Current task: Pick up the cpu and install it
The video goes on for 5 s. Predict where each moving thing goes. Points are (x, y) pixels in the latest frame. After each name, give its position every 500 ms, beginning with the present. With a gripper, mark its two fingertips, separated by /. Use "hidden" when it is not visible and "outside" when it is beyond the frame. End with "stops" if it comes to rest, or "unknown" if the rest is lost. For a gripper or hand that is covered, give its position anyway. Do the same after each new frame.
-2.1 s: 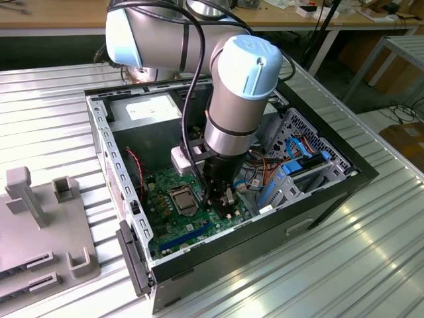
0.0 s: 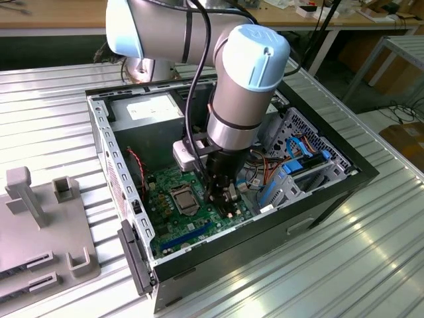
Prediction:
gripper: (210, 201)/(210, 201) (210, 200)/(210, 200) (210, 198)/(210, 198) (210, 196)/(210, 196) (209, 193)/(209, 193) (209, 192)/(209, 192) (209, 190)/(209, 191) (209, 189)/(210, 190) (209, 188)/(210, 188) stops

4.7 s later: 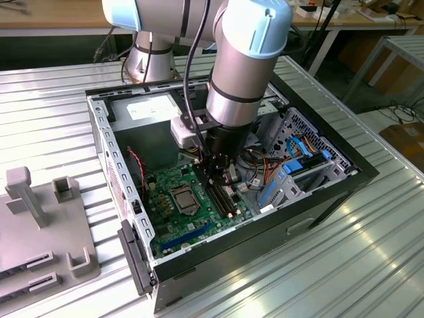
gripper: (209, 186)/(209, 186) (209, 185)/(209, 185) (209, 185)/(209, 185) (209, 185)/(209, 185) (209, 185)/(209, 185) (210, 189)/(210, 189) (209, 191)/(210, 191) (205, 193)/(205, 193) (196, 198)/(196, 198) (197, 204)/(197, 204) (197, 206)/(200, 212)

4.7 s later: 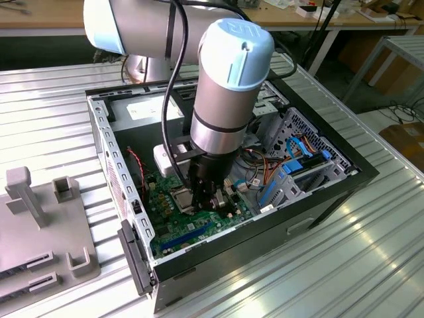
gripper: (198, 206)/(199, 208) (197, 206)/(200, 212) (196, 208)/(199, 214) (198, 211)/(198, 212) (198, 210)/(198, 211) (198, 208)/(198, 209) (198, 208)/(199, 208) (203, 206)/(203, 207) (210, 202)/(212, 205) (211, 203)/(211, 203) (212, 206)/(212, 206)

